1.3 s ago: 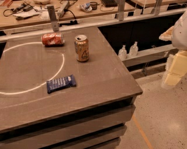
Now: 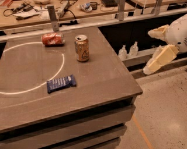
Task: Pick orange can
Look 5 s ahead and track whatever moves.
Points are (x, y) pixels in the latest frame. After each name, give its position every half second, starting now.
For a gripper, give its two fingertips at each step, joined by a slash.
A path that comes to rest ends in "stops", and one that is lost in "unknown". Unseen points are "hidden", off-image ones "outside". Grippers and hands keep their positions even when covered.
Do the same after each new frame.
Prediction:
robot gripper: (146, 72)/(149, 33) (139, 66)/(143, 31) (135, 64)/(138, 32) (127, 66)/(132, 35) (117, 66)/(123, 36) (107, 65)/(114, 37) (99, 65)/(106, 38) (91, 64)/(98, 39) (85, 64)/(90, 39) (80, 61)/(85, 43) (77, 57)/(83, 43)

